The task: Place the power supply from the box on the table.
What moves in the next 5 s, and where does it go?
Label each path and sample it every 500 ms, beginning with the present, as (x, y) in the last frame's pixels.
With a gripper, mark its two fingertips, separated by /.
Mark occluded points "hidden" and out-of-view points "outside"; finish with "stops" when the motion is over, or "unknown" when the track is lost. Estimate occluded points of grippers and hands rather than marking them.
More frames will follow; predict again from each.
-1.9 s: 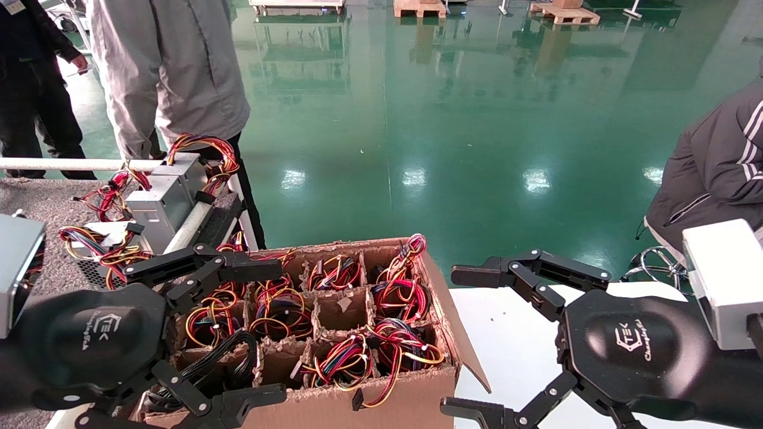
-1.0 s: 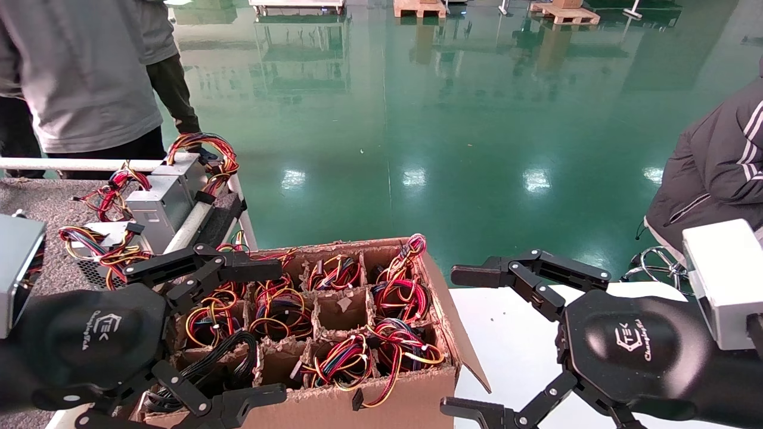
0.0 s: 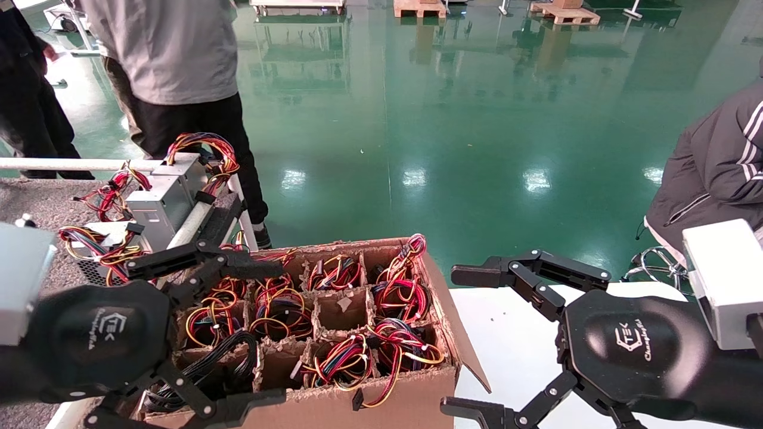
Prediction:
left gripper: (284, 268)/(286, 396) (275, 255)/(269, 364) (268, 258)/(247, 353) (251, 282)/(209, 384) (230, 316)/(198, 419) (222, 337)/(186, 428) (218, 337)/(184, 427) (215, 334)/(187, 425) (214, 334)/(188, 425) (213, 335)/(190, 423) (223, 342)/(200, 418)

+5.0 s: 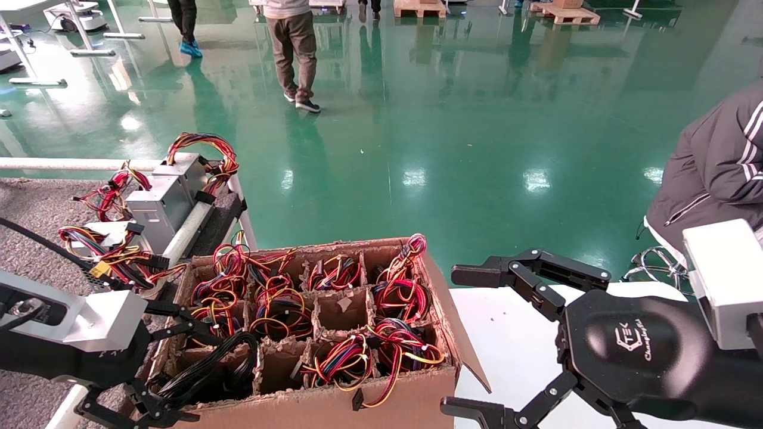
grey power supply with black cables: (212, 389) (212, 389) (213, 388) (215, 381) (219, 336) (225, 250) (229, 155) (156, 150) (139, 120) (69, 143) (25, 164)
left gripper: (223, 342)/(200, 418) (223, 359)/(213, 402) (226, 359)/(221, 380) (231, 325)/(229, 333) (235, 275)/(234, 282) outside outside outside outside outside outside

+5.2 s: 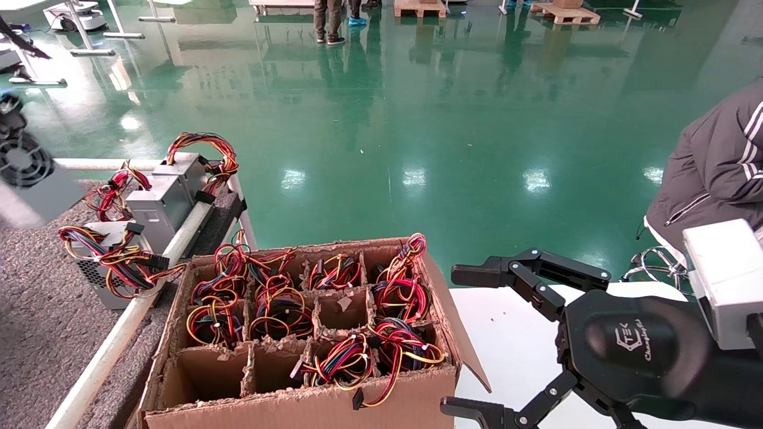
grey power supply with black cables: (24, 172) (7, 202) (44, 199) (29, 223) (39, 219) (40, 230) (44, 240) (42, 254) (45, 270) (48, 287) (55, 297)
left gripper: outside outside outside (13, 24)/(13, 32) (24, 35)/(24, 43) (37, 57)/(35, 65) (37, 81)/(34, 90) (27, 92)/(25, 101) (28, 113)/(24, 123) (28, 135)/(24, 145) (33, 158)/(30, 169)

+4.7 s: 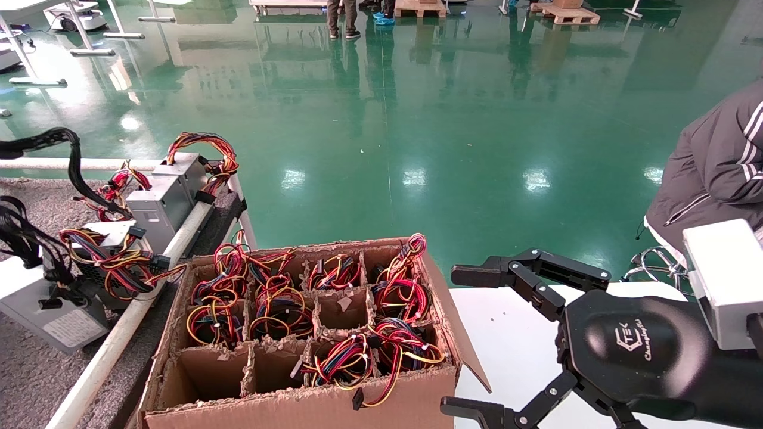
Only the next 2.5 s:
left gripper: (29, 143)/(24, 154) (37, 168)/(35, 179) (37, 174)/(35, 184) (37, 173)/(36, 184) (40, 171)/(38, 182) (43, 170)/(41, 181)
right gripper: (452, 275)/(440, 406) (452, 275)/(440, 406) (452, 275)/(440, 406) (452, 275)/(440, 406) (444, 287)/(434, 388) (433, 301)/(426, 365)

